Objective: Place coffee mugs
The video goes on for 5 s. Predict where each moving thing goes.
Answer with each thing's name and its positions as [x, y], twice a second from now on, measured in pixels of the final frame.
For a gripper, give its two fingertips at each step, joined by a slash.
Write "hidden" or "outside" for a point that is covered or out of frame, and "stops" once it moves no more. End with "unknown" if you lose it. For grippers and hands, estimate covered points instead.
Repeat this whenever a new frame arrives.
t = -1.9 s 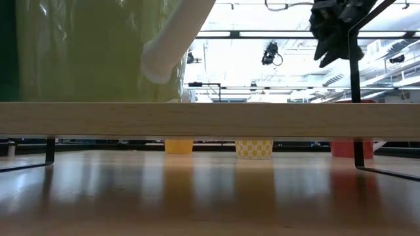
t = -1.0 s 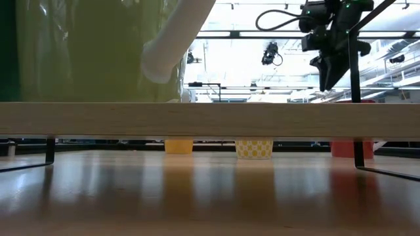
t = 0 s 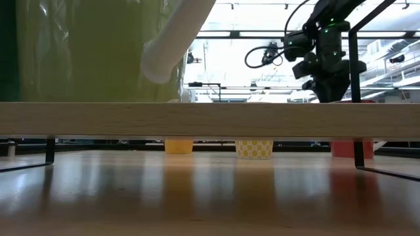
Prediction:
red mug with white handle: [353, 129] [350, 129] [334, 112] [306, 71] [285, 25] hidden hidden [283, 5] [292, 23] [297, 34] [295, 37]
right gripper: [326, 116]/[337, 114] [327, 121]/[337, 119] [319, 104]/[325, 103] [299, 59]/[305, 59] outside outside outside outside outside outside outside

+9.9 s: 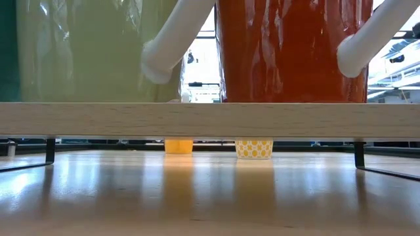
yellow mug with white handle: hidden hidden hidden [400, 96] [375, 101] [341, 115] [316, 129] stops
right gripper: outside outside outside [382, 77]/[390, 79] [362, 85]/[370, 87] [334, 102]/[341, 104] [312, 118]/[319, 119] [308, 119]/[323, 120] [307, 119]/[324, 120] [305, 111]/[323, 113] [308, 88]/[326, 90]

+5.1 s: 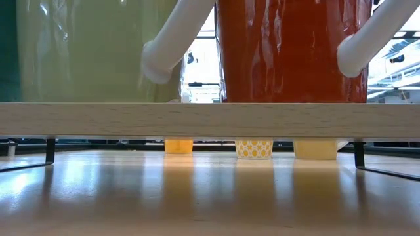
red mug with white handle: [295, 39] [295, 39] [295, 39] [295, 39] [295, 39] [295, 39] [295, 39] [295, 39] [295, 39] [289, 39] [285, 38]
yellow mug with white handle: [316, 129] [316, 129] [316, 129] [316, 129] [314, 129] hidden hidden hidden [338, 3] [351, 18] [377, 30]
right gripper: [308, 84]/[327, 85] [303, 95]/[321, 96] [298, 106]/[316, 106] [295, 116]/[310, 116] [294, 119]/[303, 119] [288, 87]/[294, 87] outside outside outside outside outside

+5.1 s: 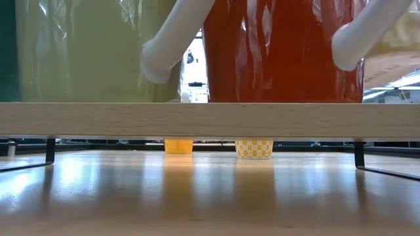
yellow mug with white handle: [383, 31] [392, 28] [393, 21] [390, 27] [390, 43] [390, 46] stops

